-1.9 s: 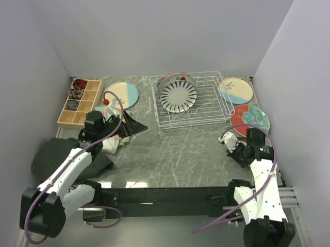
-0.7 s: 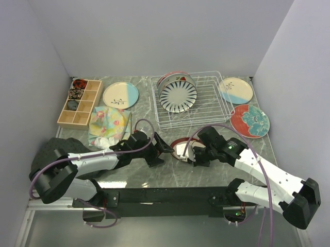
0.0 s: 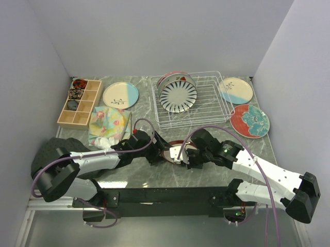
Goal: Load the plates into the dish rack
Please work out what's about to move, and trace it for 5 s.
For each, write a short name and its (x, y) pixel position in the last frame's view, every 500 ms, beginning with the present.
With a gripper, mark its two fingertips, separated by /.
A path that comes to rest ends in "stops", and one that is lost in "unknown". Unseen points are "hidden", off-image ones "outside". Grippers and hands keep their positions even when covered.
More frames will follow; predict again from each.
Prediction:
beige plate with dark red rim: (179, 152) (179, 152) (179, 152) (178, 150) (175, 152) (172, 133) (172, 104) (172, 96) (174, 93) (176, 94) (177, 98)
robot's left gripper: (164, 158)/(173, 148) (165, 158)/(173, 149) (168, 159)/(174, 153) (168, 152)/(169, 152) (161, 154)/(163, 154) (156, 125)/(157, 126) (159, 92)/(160, 94) (164, 87)/(165, 89) (168, 82)/(168, 85) (170, 85)/(170, 87) (172, 89)/(172, 91)
robot's right gripper: (183, 165)/(183, 164) (183, 165)/(183, 165) (182, 165)/(182, 165) (182, 172)/(181, 167) (193, 165)/(193, 146) (205, 147)/(215, 130) stops

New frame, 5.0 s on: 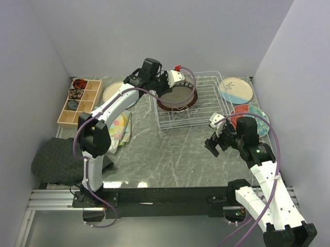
red plate with teal flower: (250, 121) (250, 121) (250, 121) (250, 121) (250, 121) (250, 121) (251, 123) (249, 133) (234, 141) (210, 145) (195, 150)
robot's left gripper: (171, 89)/(172, 91) (173, 85)/(175, 91) (169, 70)/(177, 86) (135, 82)/(152, 95) (123, 109)/(140, 117) (121, 108)/(139, 116) (120, 108)/(138, 115) (122, 108)/(140, 114) (152, 137)/(160, 132) (172, 158)/(182, 147) (175, 160)/(185, 149)
robot's right gripper: (205, 145)/(216, 130) (205, 145)/(216, 130) (208, 143)/(219, 129) (227, 135)/(244, 127) (233, 146)/(244, 136) (241, 136)/(247, 128) (246, 131)/(246, 131) (246, 143)/(246, 143) (237, 156)/(237, 155) (214, 158)/(214, 158) (203, 160)/(203, 159)

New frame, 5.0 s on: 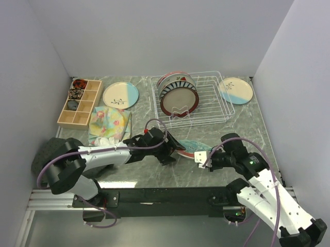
red plate with teal flower: (194, 150) (189, 149) (175, 154) (170, 123) (172, 105) (175, 100) (176, 99) (178, 100) (180, 102) (181, 105) (181, 106)
robot's left gripper: (176, 160)/(185, 149) (177, 153)/(178, 152) (162, 154)/(163, 154) (157, 116)/(158, 117) (164, 96)/(164, 97) (169, 87)/(169, 88) (172, 86)/(172, 87) (174, 90)/(174, 91) (175, 91)/(176, 92) (176, 96)/(176, 97) (176, 79)/(182, 90)
robot's right gripper: (203, 160)/(203, 159) (197, 161)/(197, 160) (202, 164)/(202, 148) (204, 148)/(211, 135) (206, 147)/(214, 133) (207, 145)/(216, 133) (207, 145)/(216, 133) (208, 145)/(216, 133) (208, 145)/(217, 133) stops

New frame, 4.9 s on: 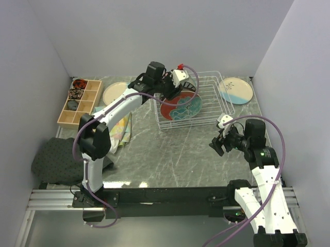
cream and blue plate with sprig: (236, 91) (236, 91) (236, 91) (236, 91) (236, 91) (236, 91) (236, 91) (236, 91) (236, 93) (238, 100) (241, 113)
robot's left gripper: (177, 86)/(180, 94) (160, 60)/(174, 77) (128, 107)/(143, 121) (122, 113)/(138, 125) (120, 112)/(137, 124) (119, 112)/(136, 123) stops
robot's right gripper: (209, 144)/(219, 132) (212, 142)/(223, 130) (234, 119)/(250, 115) (241, 101)/(257, 101) (240, 99)/(256, 103) (243, 95)/(250, 97) (244, 101)/(248, 102) (243, 102)/(247, 103) (244, 103)/(247, 103) (245, 110)/(248, 110) (250, 126)/(253, 126)

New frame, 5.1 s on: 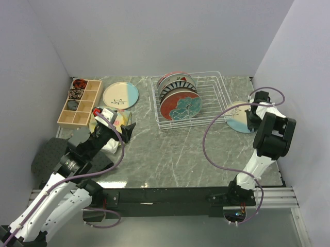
cream and blue plate with sprig: (242, 117) (245, 134) (247, 144) (248, 144) (249, 144) (240, 143) (219, 147) (198, 149) (184, 152) (171, 156) (164, 148)
robot's left gripper: (117, 111)/(135, 122) (118, 111)/(135, 123) (126, 115)/(141, 128) (139, 131)/(149, 135) (141, 139)/(149, 140) (145, 149)/(151, 146) (159, 159)/(166, 152) (170, 165)/(178, 154) (175, 161)/(178, 154) (167, 157)/(168, 156) (157, 150)/(159, 151)
robot's right gripper: (251, 131)/(254, 131) (252, 149)/(255, 148) (245, 159)/(255, 154) (232, 163)/(240, 153) (234, 157)/(238, 153) (229, 156)/(229, 156) (212, 162)/(212, 162) (195, 166)/(195, 166) (183, 169)/(183, 169) (182, 175)/(180, 167) (197, 149)/(203, 133)

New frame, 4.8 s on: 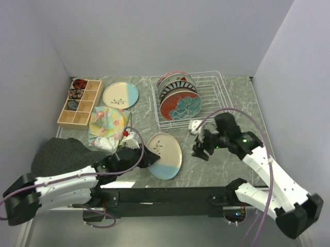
cream and blue plate with sprig: (164, 156) (165, 131) (166, 112) (171, 100) (176, 99) (178, 102) (181, 104) (181, 106) (181, 109) stops
robot's left gripper: (158, 156)/(160, 156) (158, 127)/(160, 130) (159, 106)/(160, 108) (167, 93)/(168, 95) (175, 98)/(175, 100) (176, 98)/(177, 101) (179, 100)/(179, 102) (179, 104)/(181, 108) (181, 85)/(185, 98) (154, 70)/(166, 84) (126, 85)/(139, 88)
robot's right gripper: (191, 156)/(194, 142) (199, 146)/(208, 132) (200, 146)/(208, 132) (202, 143)/(212, 130) stops

